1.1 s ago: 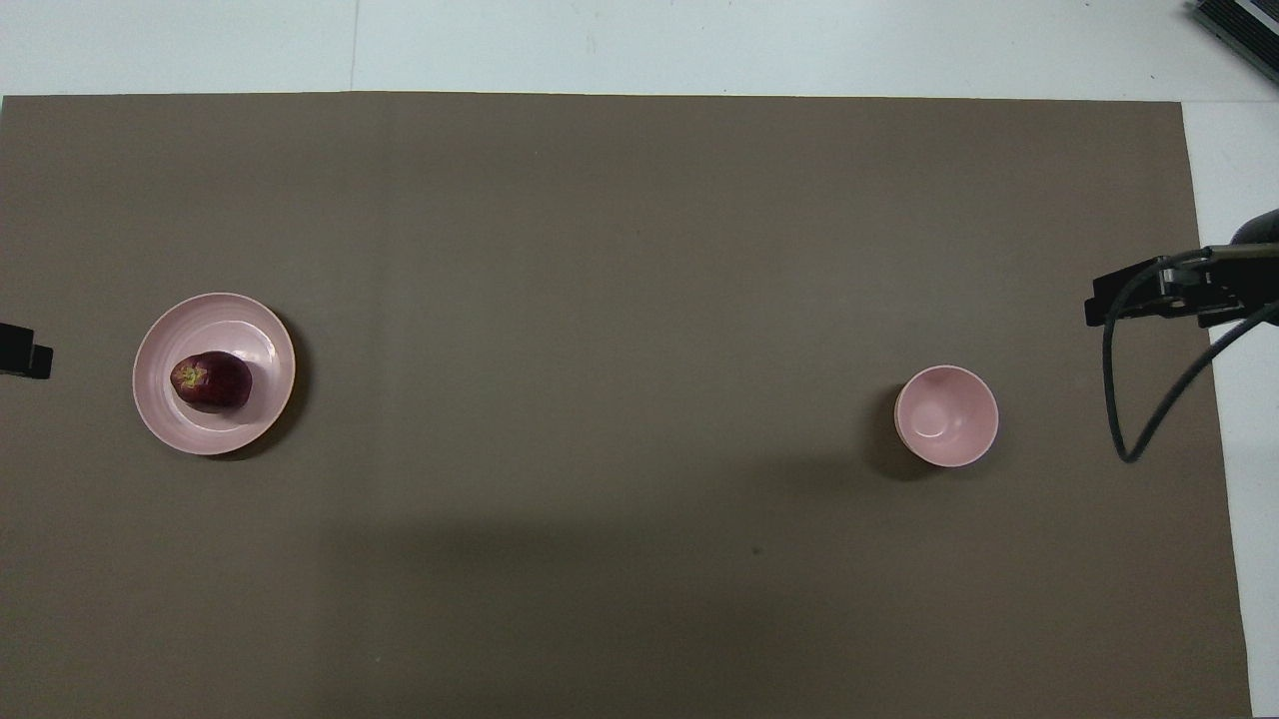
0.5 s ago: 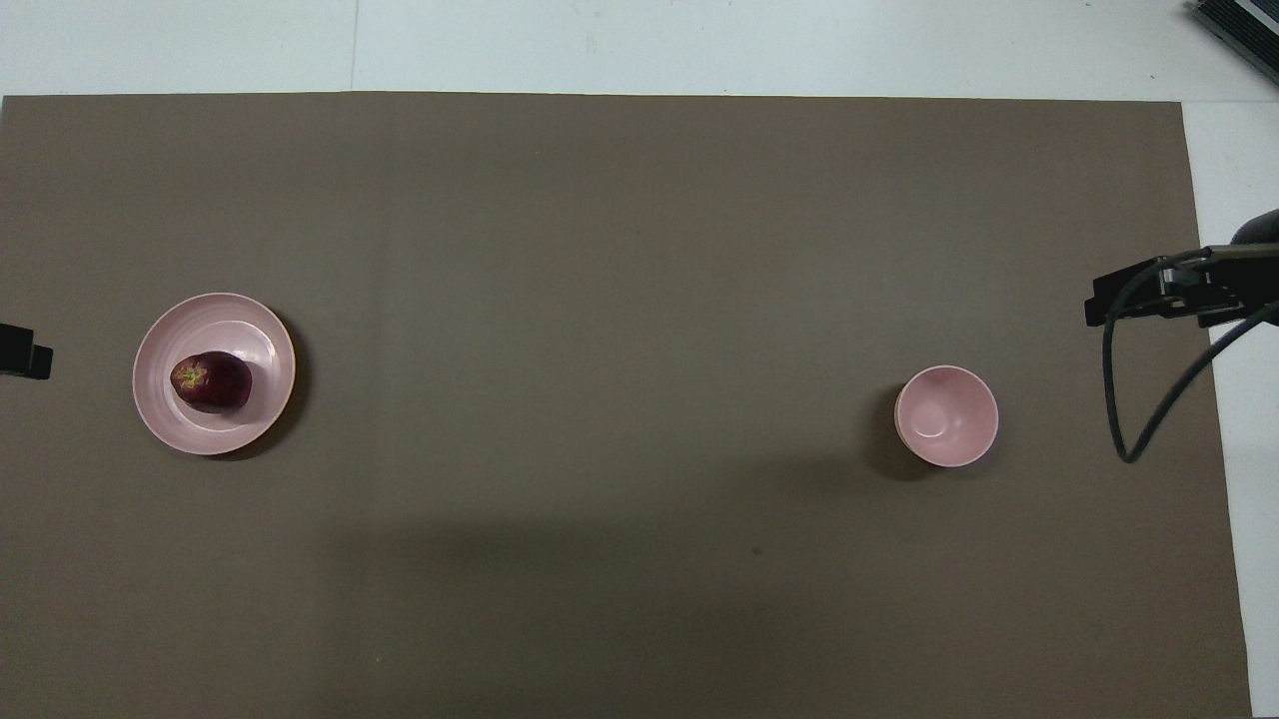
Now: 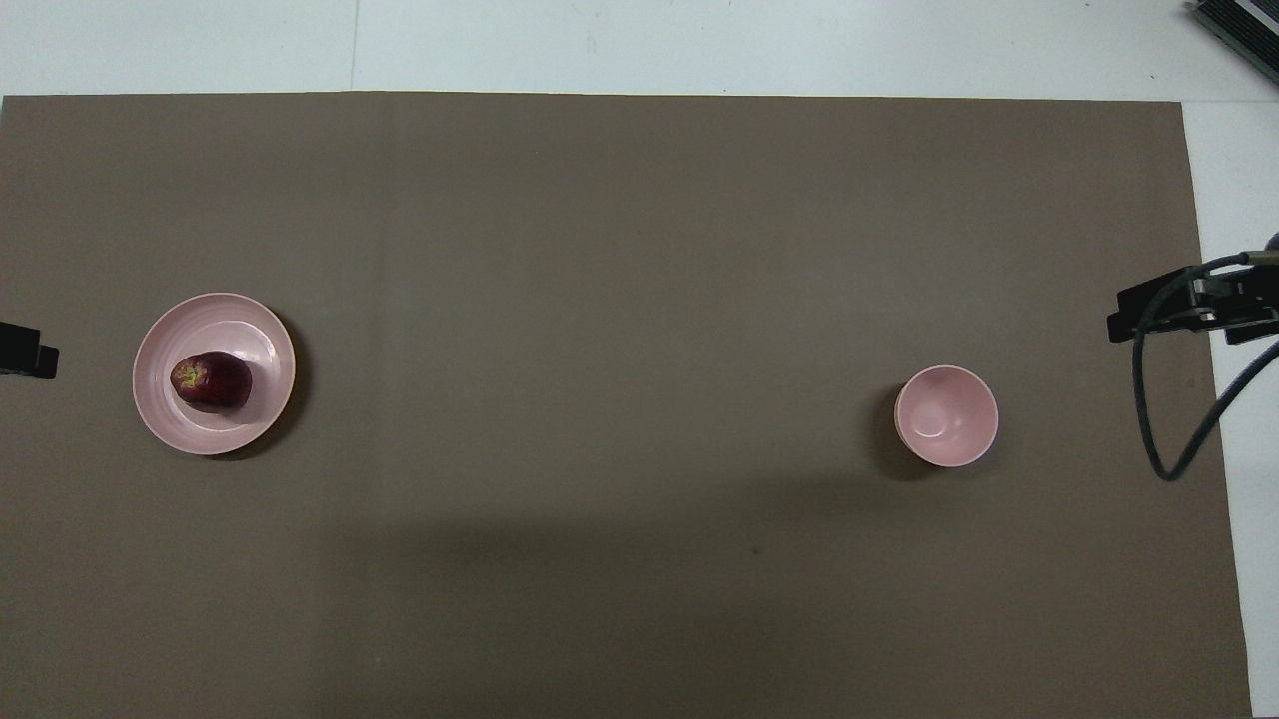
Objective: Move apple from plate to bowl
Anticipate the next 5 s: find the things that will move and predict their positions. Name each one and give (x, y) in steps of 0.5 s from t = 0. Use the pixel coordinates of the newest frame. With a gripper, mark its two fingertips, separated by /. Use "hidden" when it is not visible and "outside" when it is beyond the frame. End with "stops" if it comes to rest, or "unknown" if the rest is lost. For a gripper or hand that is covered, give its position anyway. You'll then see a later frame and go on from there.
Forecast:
dark red apple: (212, 382) (212, 382) (212, 382) (212, 382) (212, 382) (212, 381) (220, 381) (282, 394) (441, 401) (491, 377) (530, 352)
robot's left gripper: (43, 363)/outside (84, 356)/outside (167, 356)/(67, 351) (202, 375)/(115, 370) (237, 370)/(160, 366) (240, 374)/(171, 373) (234, 370)/(182, 368) (280, 382)/(230, 382) (451, 389)/(408, 395) (515, 349)/(473, 361) (550, 327)/(508, 340)
robot's right gripper: (1228, 331)/(1119, 329) (1225, 326)/(1115, 325) (1201, 326)/(1095, 325) (1170, 342)/(1068, 342) (1081, 353)/(988, 350) (976, 361)/(893, 352) (899, 380)/(825, 354) (794, 394)/(738, 338) (696, 400)/(655, 326) (628, 431)/(598, 347) (606, 422)/(592, 332)

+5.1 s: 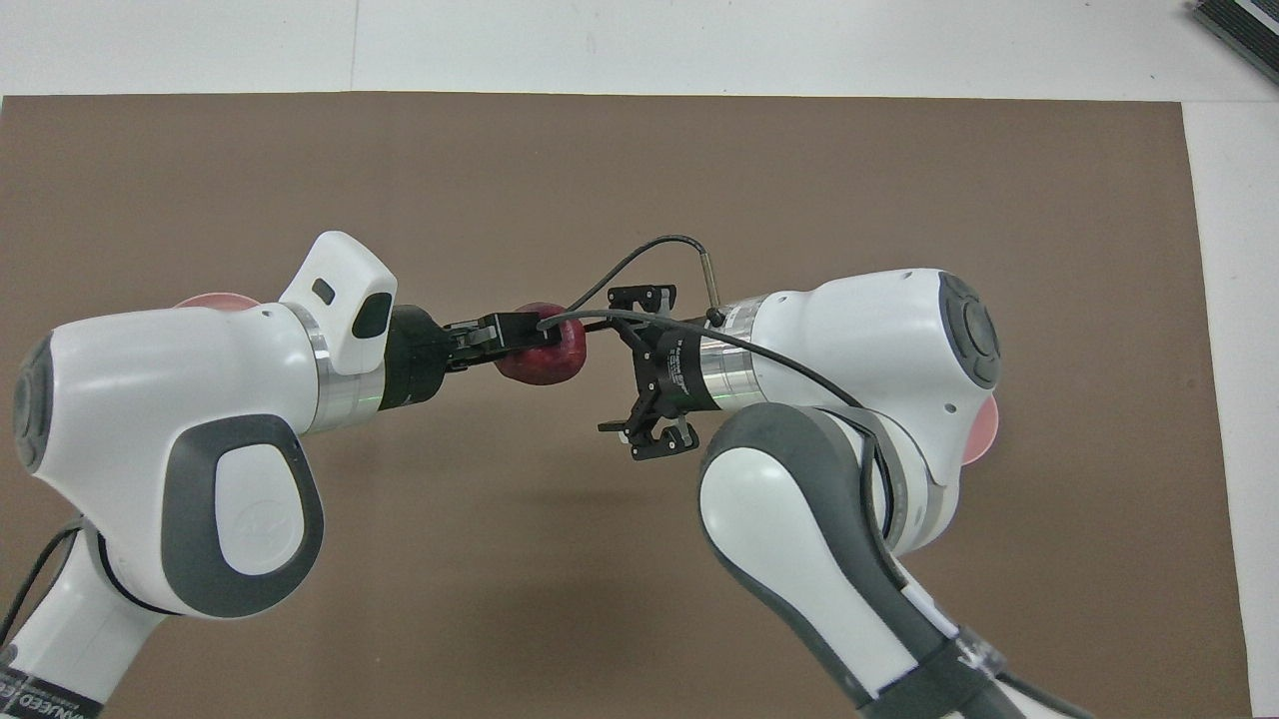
dark red apple: (540, 346) (585, 373) (585, 373) (597, 362) (688, 341) (843, 340) (915, 375) (941, 422) stops
robot's left gripper: (560, 332)/(517, 346) (598, 355)/(554, 369) (593, 354)/(549, 368) (596, 363)/(530, 385) (481, 375)/(409, 392) (341, 353)/(253, 350) (239, 318)/(133, 304) (77, 322)/outside (48, 325)/outside (47, 326)/outside (46, 351)/outside
robot's right gripper: (602, 413)/(592, 322) (581, 414)/(571, 332) (576, 411)/(567, 339) (597, 391)/(591, 320) (715, 356)/(701, 293) (867, 354)/(827, 310) (969, 412)/(921, 377) (977, 432)/(914, 396) (1023, 356)/(942, 346) (1115, 316)/(1017, 312) (1190, 330)/(1082, 320)

